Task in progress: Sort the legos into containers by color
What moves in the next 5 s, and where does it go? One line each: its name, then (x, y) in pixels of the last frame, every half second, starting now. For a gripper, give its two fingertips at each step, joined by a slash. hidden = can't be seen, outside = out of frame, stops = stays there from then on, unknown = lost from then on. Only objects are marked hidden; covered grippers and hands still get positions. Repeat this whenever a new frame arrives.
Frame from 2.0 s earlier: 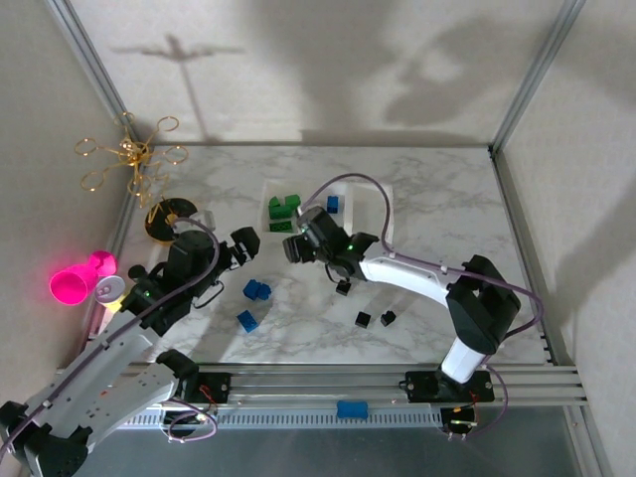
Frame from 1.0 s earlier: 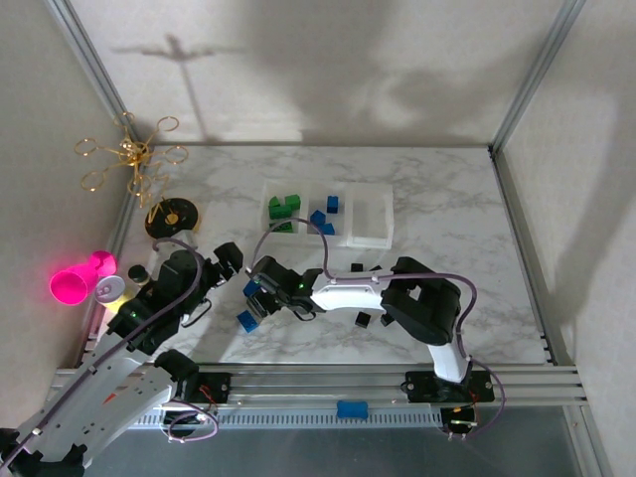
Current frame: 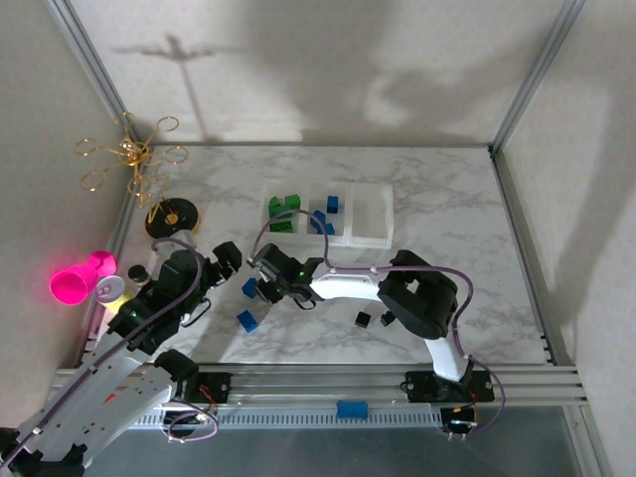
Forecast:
robot's left gripper: (200, 265)/(230, 247) (210, 254)/(242, 239) (227, 244)/(258, 231) (230, 242)/(262, 230) (226, 241)/(258, 228) (211, 249)/(242, 234) (200, 258)/(231, 241) (195, 260)/(227, 242) (195, 260)/(226, 242) (198, 260)/(229, 242) (217, 251)/(248, 236)
robot's right gripper: (262, 288)/(270, 281) (295, 238)/(305, 234) (317, 205)/(328, 203) (317, 192)/(332, 190) (308, 201)/(326, 197) (270, 260)/(291, 250) (247, 295)/(269, 280) (238, 295)/(259, 278) (244, 291)/(257, 280) (252, 277)/(264, 268) (299, 224)/(313, 221)

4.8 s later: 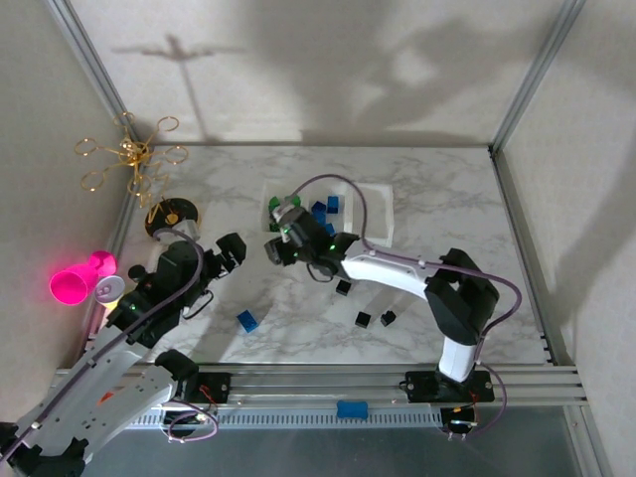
robot's left gripper: (205, 255)/(236, 238) (229, 243)/(260, 229) (236, 241)/(267, 229) (233, 239)/(263, 226) (213, 248)/(244, 234) (194, 264)/(224, 246) (187, 268)/(218, 249) (186, 267)/(217, 248) (186, 267)/(217, 248) (195, 258)/(226, 240) (219, 245)/(250, 230)
robot's right gripper: (271, 247)/(284, 241) (313, 211)/(327, 208) (320, 196)/(337, 194) (310, 197)/(331, 193) (279, 264)/(301, 251) (249, 327)/(269, 308) (234, 328)/(255, 310) (245, 324)/(260, 312) (249, 321)/(257, 314) (264, 279)/(273, 274) (318, 222)/(328, 220)

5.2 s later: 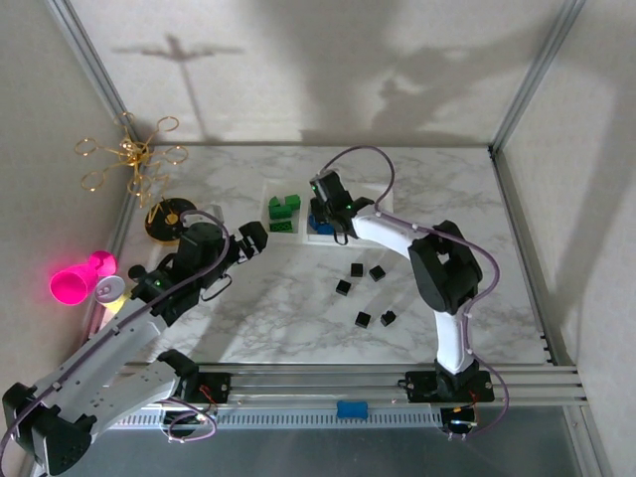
robot's left gripper: (228, 241)/(259, 227) (233, 241)/(263, 228) (242, 242)/(273, 232) (266, 257)/(297, 251) (278, 265)/(310, 260) (278, 265)/(310, 261) (278, 263)/(310, 258) (277, 259)/(310, 255) (282, 244)/(316, 240) (279, 241)/(313, 237) (278, 246)/(311, 242)
robot's right gripper: (321, 205)/(330, 204) (317, 199)/(332, 197) (320, 197)/(338, 195) (352, 245)/(374, 244) (365, 270)/(389, 270) (369, 277)/(390, 276) (373, 273)/(386, 272) (373, 261)/(384, 261) (365, 217)/(376, 217) (362, 208)/(377, 208) (357, 231)/(375, 231)

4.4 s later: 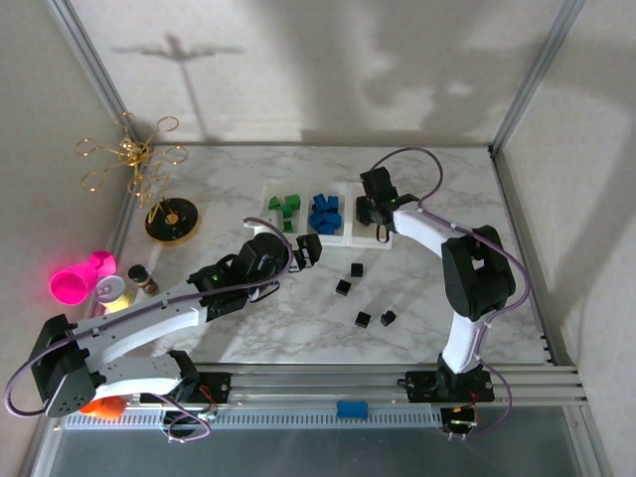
black lego brick: (357, 269) hidden hidden hidden hidden hidden hidden hidden hidden hidden (366, 219)
robot's left gripper: (279, 241)/(313, 237) (279, 243)/(313, 238) (272, 255)/(304, 249) (270, 257)/(302, 251) (269, 258)/(301, 251) (270, 254)/(303, 248) (274, 241)/(308, 236) (271, 239)/(305, 233) (271, 238)/(304, 232) (268, 247)/(301, 240) (258, 259)/(290, 251)
robot's right gripper: (363, 209)/(378, 209) (360, 219)/(378, 219) (350, 263)/(370, 264) (350, 267)/(366, 269) (354, 268)/(365, 268) (361, 237)/(373, 238) (363, 209)/(374, 211) (363, 215)/(374, 216) (361, 208)/(376, 209) (354, 232)/(371, 233) (341, 281)/(361, 280)

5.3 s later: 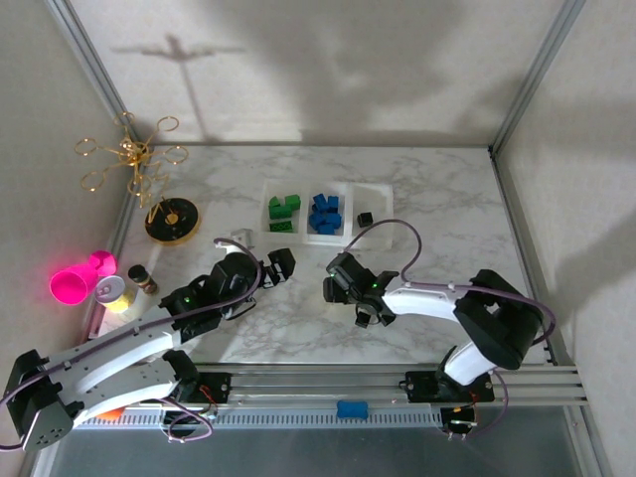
robot's left gripper: (256, 260)/(287, 252) (254, 261)/(285, 253) (254, 262)/(285, 253) (266, 252)/(298, 245) (278, 240)/(311, 234) (277, 240)/(311, 234) (277, 239)/(310, 233) (275, 245)/(307, 239) (282, 270)/(313, 266) (290, 277)/(321, 273) (292, 276)/(324, 272)
robot's right gripper: (330, 288)/(351, 287) (327, 285)/(342, 284) (330, 287)/(341, 286) (350, 238)/(362, 239) (363, 210)/(375, 211) (360, 208)/(372, 209) (360, 206)/(375, 207) (359, 230)/(378, 230) (371, 294)/(393, 296) (383, 312)/(404, 320) (382, 313)/(395, 318)

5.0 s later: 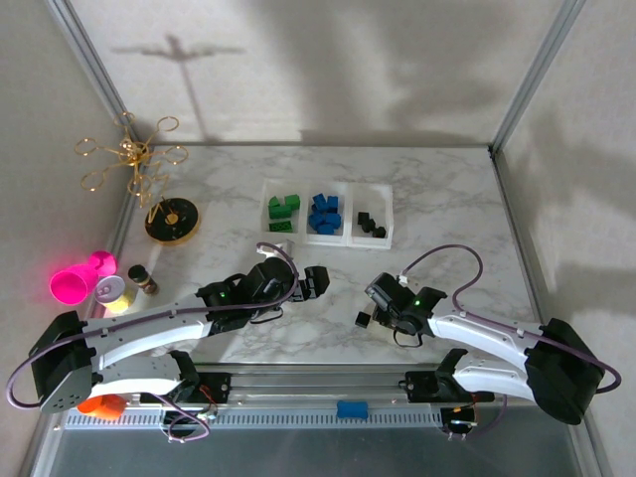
robot's left gripper: (292, 276)/(324, 272) (292, 275)/(323, 272) (289, 266)/(321, 263) (292, 248)/(325, 244) (285, 241)/(318, 235) (284, 238)/(316, 232) (277, 244)/(308, 238) (268, 262)/(298, 254) stops
robot's right gripper: (382, 312)/(395, 318) (385, 312)/(393, 315) (381, 269)/(390, 272) (374, 215)/(382, 216) (367, 214)/(375, 215) (364, 204)/(380, 207) (360, 240)/(379, 241) (347, 291)/(372, 293) (354, 314)/(378, 318) (357, 319)/(372, 321) (354, 295)/(366, 296)

